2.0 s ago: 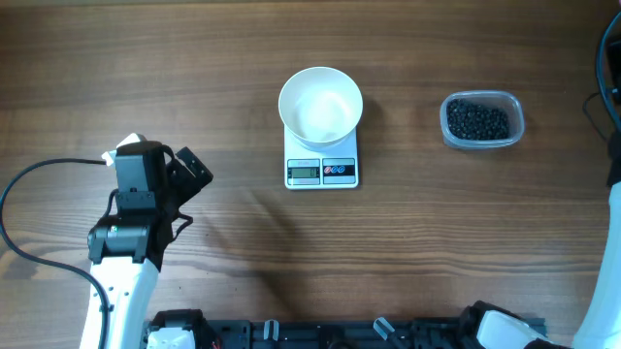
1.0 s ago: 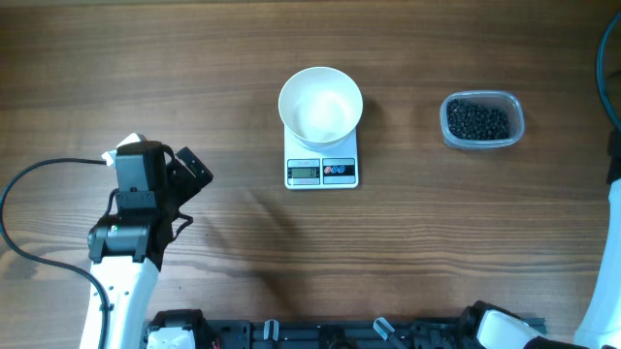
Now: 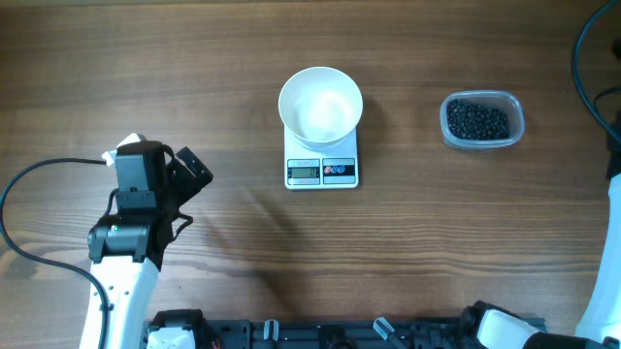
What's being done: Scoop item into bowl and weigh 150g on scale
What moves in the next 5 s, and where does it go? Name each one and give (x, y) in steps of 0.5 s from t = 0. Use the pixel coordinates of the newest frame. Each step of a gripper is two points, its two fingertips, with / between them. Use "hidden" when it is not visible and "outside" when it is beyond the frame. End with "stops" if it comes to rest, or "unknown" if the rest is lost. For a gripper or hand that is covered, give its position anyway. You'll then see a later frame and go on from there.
pink scoop with blue handle: hidden (598, 3) (578, 6) (568, 10) (560, 16) (558, 20) (552, 29) (550, 30) (545, 36) (522, 68) (516, 88)
robot's left gripper: (155, 189)/(195, 160) (155, 189)/(195, 159) (219, 179)/(263, 176) (254, 180)/(302, 195) (255, 170)/(303, 184) (256, 172)/(303, 187) (251, 171)/(299, 185) (257, 172)/(303, 189) stops
robot's right gripper: outside (593, 22)/(595, 24) (585, 31)/(587, 32) (572, 38)/(574, 39) (568, 42)/(570, 44) (563, 50)/(565, 51) (560, 56)/(562, 57) (559, 58)/(561, 59) (558, 59)/(560, 60) (531, 99)/(533, 100) (539, 105)/(541, 106)

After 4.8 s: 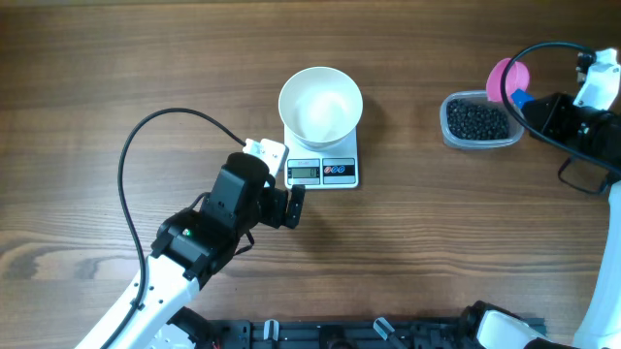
pink scoop with blue handle: (511, 85) (524, 93) (518, 101) (515, 108) (507, 118) (506, 118) (500, 120) (492, 123) stops
robot's right gripper: (528, 107)/(530, 107) (535, 111)/(538, 111) (531, 116)/(534, 117) (532, 122)/(534, 122) (520, 127)/(522, 127) (519, 126)/(521, 126) (511, 131)/(513, 131) (495, 134)/(497, 134) stops

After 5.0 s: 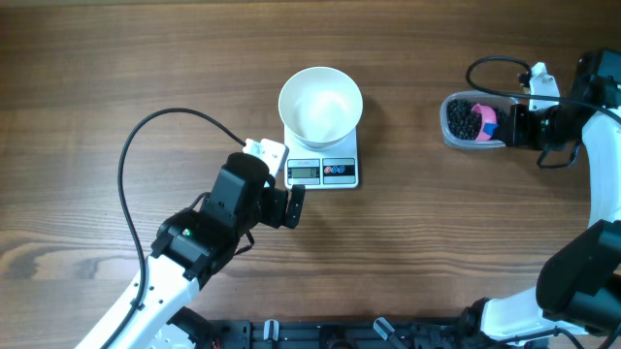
pink scoop with blue handle: (487, 123) (487, 121) (485, 120) (484, 121) (485, 121) (487, 121) (486, 121) (492, 118) (501, 113) (510, 109) (509, 98)
robot's right gripper: (496, 133)/(498, 133) (497, 130)/(499, 130) (491, 130)/(493, 131) (490, 130)/(492, 131) (495, 133)/(497, 134) (502, 132)/(504, 133) (500, 132)/(501, 133) (507, 131)/(508, 132) (519, 133)/(519, 134) (536, 127)/(537, 128) (540, 120)/(540, 122)

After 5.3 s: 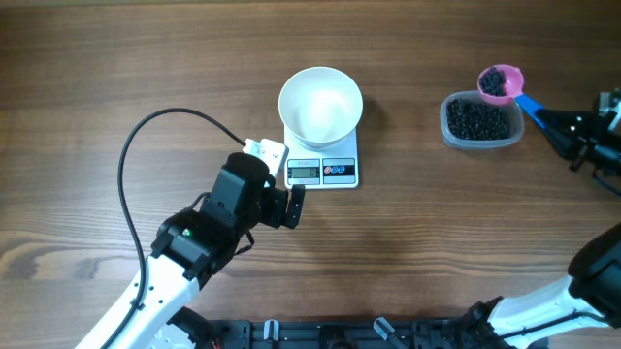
pink scoop with blue handle: (508, 91) (460, 74) (397, 80) (349, 91) (335, 90) (336, 86) (338, 81) (336, 79) (332, 80) (334, 81) (342, 72)
robot's right gripper: (535, 113)/(535, 114) (491, 97)/(491, 98) (425, 95)/(425, 96) (375, 107)/(376, 107) (356, 101)/(357, 100) (361, 99)/(363, 98) (366, 94)/(368, 93) (361, 97)/(362, 95) (358, 97)/(360, 95) stops

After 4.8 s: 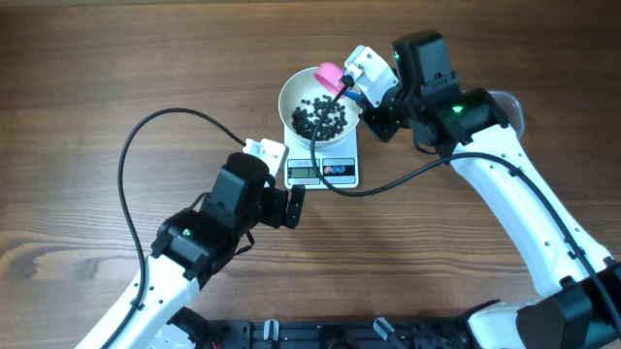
pink scoop with blue handle: (336, 82) (350, 56) (490, 62) (512, 100) (499, 114) (489, 118) (483, 121) (478, 122) (479, 124) (477, 124) (483, 124)
robot's right gripper: (361, 101)/(362, 99) (380, 75)/(383, 74) (507, 93)/(510, 92) (518, 117)/(520, 117) (507, 126)/(510, 126) (498, 126)/(500, 126) (485, 129)/(487, 129) (482, 134)/(484, 134) (494, 135)/(496, 135) (489, 136)/(491, 136) (500, 135)/(501, 136)

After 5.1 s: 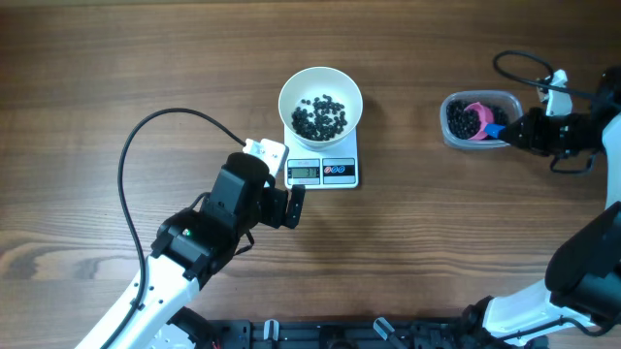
pink scoop with blue handle: (484, 124) (480, 121) (481, 119) (487, 113) (475, 98) (464, 84) (410, 81) (359, 89) (349, 89) (340, 92) (336, 93)
robot's right gripper: (502, 135)/(503, 136) (494, 133)/(496, 133) (500, 131)/(501, 132) (520, 130)/(520, 131) (535, 126)/(535, 127) (524, 108)/(523, 109) (438, 98)/(438, 99) (391, 110)/(391, 111) (381, 103)/(382, 103) (357, 108)/(358, 107) (365, 103)/(367, 101)

